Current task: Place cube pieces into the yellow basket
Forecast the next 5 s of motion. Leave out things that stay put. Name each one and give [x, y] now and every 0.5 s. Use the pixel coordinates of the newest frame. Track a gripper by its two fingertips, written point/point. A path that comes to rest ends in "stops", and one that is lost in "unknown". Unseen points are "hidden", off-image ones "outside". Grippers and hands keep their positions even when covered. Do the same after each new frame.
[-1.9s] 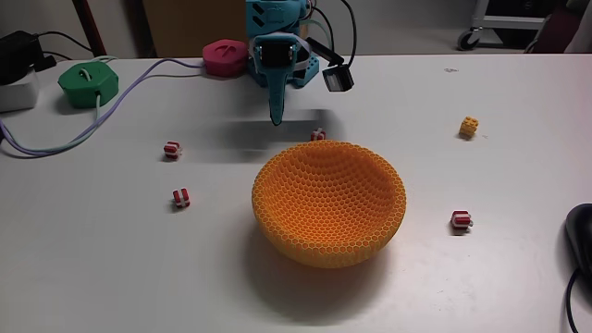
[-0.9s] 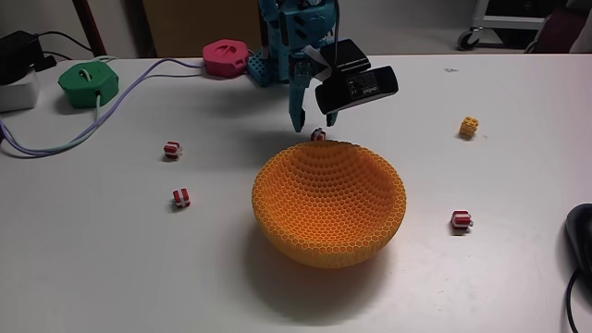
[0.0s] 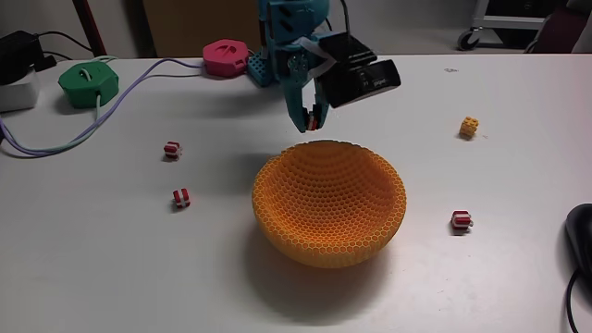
red and white cube: [312, 121] [349, 217] [320, 208] [322, 214] [323, 216] [323, 216] [321, 216] [318, 219] stops
red and white cube: [181, 197] [181, 197] [181, 197] [181, 197] [186, 201] [263, 188] [327, 195] [335, 209] stops
teal gripper: [302, 132]/[319, 129] [295, 131]/[337, 142] [155, 124]/[216, 142] [161, 170]/[211, 182] [174, 198]/[200, 202] [254, 192]/[271, 191] [233, 154]/[284, 164] [167, 128]/[229, 150] [161, 132]/[195, 150] [182, 152]/[191, 156] [162, 149]/[190, 158]

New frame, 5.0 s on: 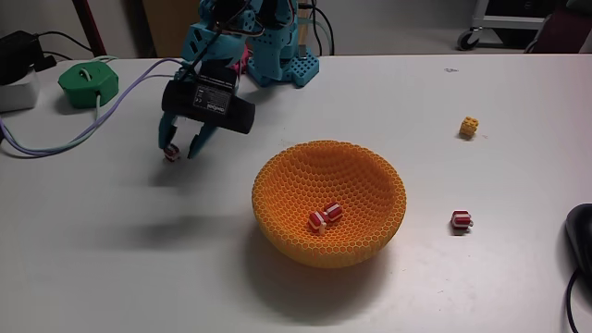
red and white cube: [171, 152] [171, 152] [185, 148] [195, 144] [193, 142] [192, 142] [213, 157] [270, 188] [315, 214] stops
teal gripper: [162, 149]/[190, 158] [145, 142]/[181, 162] [154, 146]/[180, 159] [163, 148]/[182, 155] [170, 140]/[195, 147] [178, 138]/[200, 144] [217, 144]/[234, 145] [298, 148]/[328, 144] [372, 159]/[412, 150] [420, 197]/[453, 180] [441, 227]/[471, 207]

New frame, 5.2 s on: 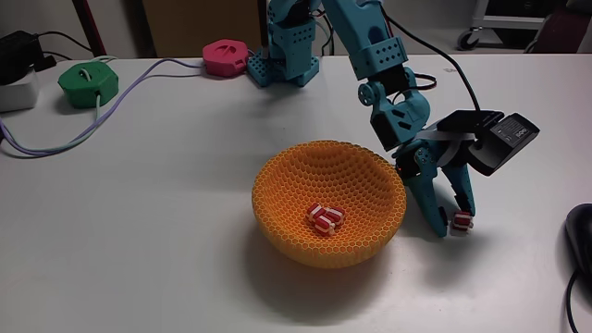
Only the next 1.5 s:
red and white cube: [462, 221] [481, 213] [388, 167] [320, 209]
teal gripper: [442, 237]/[472, 216] [471, 221]/[484, 208] [379, 174]/[393, 167] [375, 125]/[420, 122]

